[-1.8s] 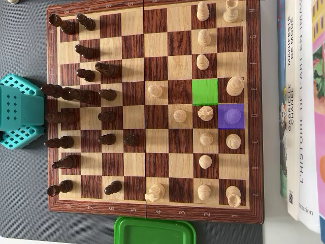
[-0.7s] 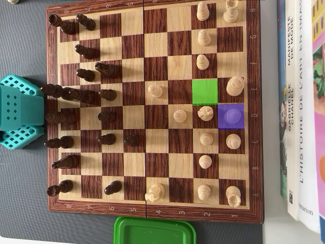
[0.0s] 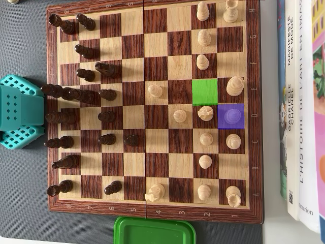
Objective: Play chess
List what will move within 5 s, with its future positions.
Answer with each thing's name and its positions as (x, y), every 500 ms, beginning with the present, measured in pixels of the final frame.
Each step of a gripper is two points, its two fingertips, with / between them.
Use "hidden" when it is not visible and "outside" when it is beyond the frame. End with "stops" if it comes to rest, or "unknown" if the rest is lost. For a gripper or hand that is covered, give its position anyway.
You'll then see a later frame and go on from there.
gripper: outside outside outside outside outside outside outside outside outside (47, 93)/(36, 89) (85, 93)/(87, 90)

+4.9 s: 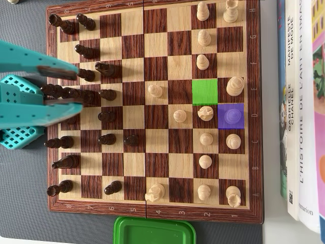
gripper: (79, 92)/(79, 89) (125, 95)/(134, 93) (176, 113)/(188, 113) (191, 121)/(203, 122) (209, 120)/(222, 120) (220, 116)/(233, 115) (223, 123)/(236, 124) (221, 124)/(234, 124) (225, 127)/(238, 127) (225, 128)/(238, 128) (225, 128)/(230, 128)

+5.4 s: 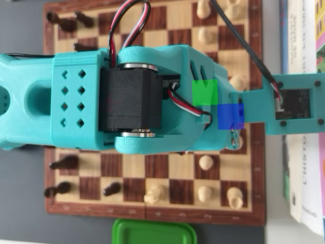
white chess queen: hidden hidden hidden (203, 94) (192, 77) (194, 72) (195, 81) (199, 83) (202, 83) stops
gripper: (225, 128)/(230, 128) (221, 127)/(226, 127) (213, 118)/(218, 118) (194, 107)/(199, 106) (180, 84)/(184, 83) (188, 81)/(192, 80) (187, 94)/(191, 93) (191, 93)/(196, 93) (193, 93)/(198, 92) (196, 94)/(200, 93) (196, 94)/(200, 93)

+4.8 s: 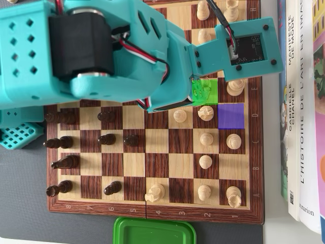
gripper: (196, 94)/(200, 93) (196, 94)/(201, 93) (196, 94)/(203, 93) (196, 94)/(208, 92) (197, 92)/(209, 90) (197, 81)/(209, 78) (154, 94)/(165, 92) (147, 108)/(154, 107) (144, 103)/(142, 100) (66, 92)/(44, 86) outside

